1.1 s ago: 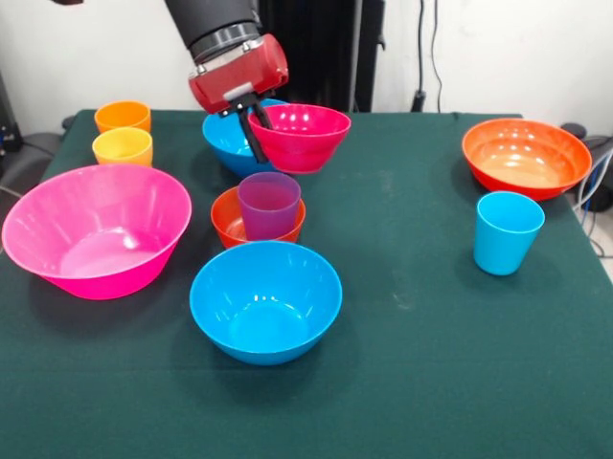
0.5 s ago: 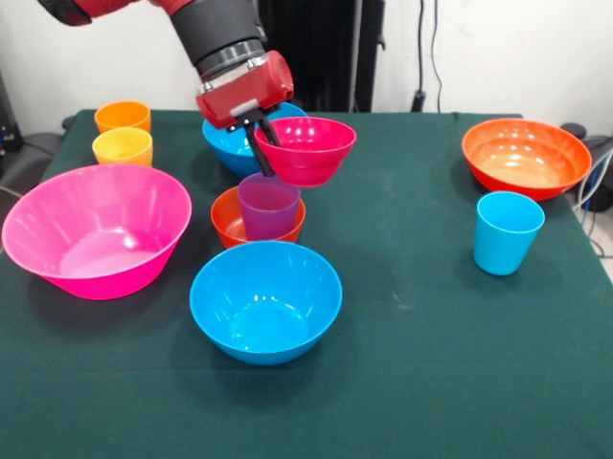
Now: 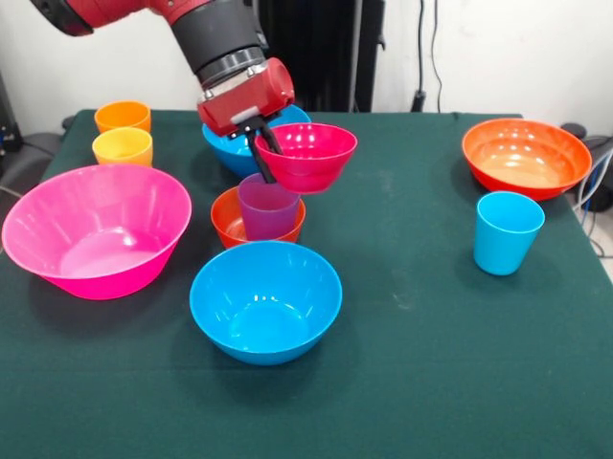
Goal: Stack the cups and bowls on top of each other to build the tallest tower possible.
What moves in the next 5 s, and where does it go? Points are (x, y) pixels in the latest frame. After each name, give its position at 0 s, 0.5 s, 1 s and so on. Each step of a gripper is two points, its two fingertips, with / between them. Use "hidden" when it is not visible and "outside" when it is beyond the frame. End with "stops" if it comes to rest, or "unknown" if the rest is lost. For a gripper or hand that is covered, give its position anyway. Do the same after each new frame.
small magenta bowl: (306, 156) (290, 155) (276, 160) (268, 172) (268, 179) (267, 182) (264, 187) (243, 190) (215, 172) (210, 144) (222, 127)
purple cup: (269, 209) (269, 209) (269, 210) (269, 211) (269, 212) (270, 212) (270, 211) (270, 204) (266, 194) (265, 196) (268, 203)
small orange bowl: (258, 220) (258, 220) (258, 220) (258, 220) (258, 220) (258, 220) (259, 220) (265, 217) (269, 214) stops
blue bowl: (257, 138) (257, 138) (257, 138) (257, 138) (257, 138) (257, 138) (257, 138) (257, 138) (257, 138) (262, 134) (271, 127)
gripper: (282, 177)/(282, 177) (267, 177)/(267, 177) (249, 179)/(249, 179) (244, 194)/(244, 194) (245, 200)/(245, 200) (245, 199)/(245, 199) (243, 206)/(243, 206) (225, 204)/(225, 204) (191, 188)/(191, 188) (186, 147)/(186, 147) (199, 132)/(199, 132)

